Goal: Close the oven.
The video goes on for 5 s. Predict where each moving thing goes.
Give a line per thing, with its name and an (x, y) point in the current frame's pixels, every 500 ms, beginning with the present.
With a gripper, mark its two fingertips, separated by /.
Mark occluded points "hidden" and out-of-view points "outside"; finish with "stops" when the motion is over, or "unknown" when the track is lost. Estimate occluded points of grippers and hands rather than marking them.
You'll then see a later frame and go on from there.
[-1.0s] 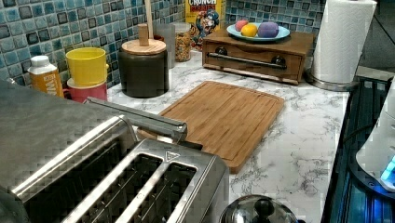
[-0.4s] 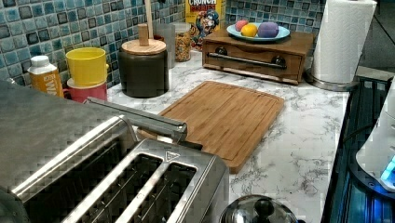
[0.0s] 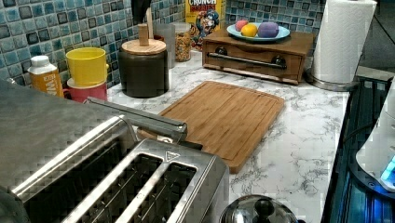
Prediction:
glass oven door with grey handle: (120, 139) (120, 139) (120, 139) (120, 139) (120, 139) (120, 139) (120, 139) (120, 139) (118, 137) (110, 129) (100, 125)
black robot gripper: (136, 25)/(141, 23) (147, 70)/(151, 69) (155, 98)/(159, 97) (153, 115)/(158, 114) (147, 119)/(152, 118) (142, 120)/(147, 119) (144, 121)/(149, 121) (145, 122)/(150, 121) (143, 116)/(148, 116) (127, 95)/(131, 95) (103, 93)/(108, 92)

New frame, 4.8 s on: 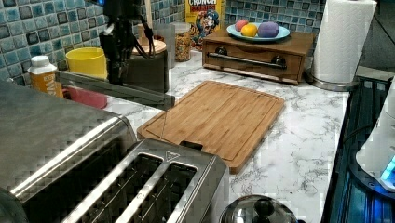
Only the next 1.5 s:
glass oven door with grey handle: (106, 126) (93, 125) (88, 126) (83, 127)
black robot gripper: (114, 92)/(118, 91) (91, 92)/(97, 92) (87, 82)/(93, 81) (83, 72)/(88, 70)

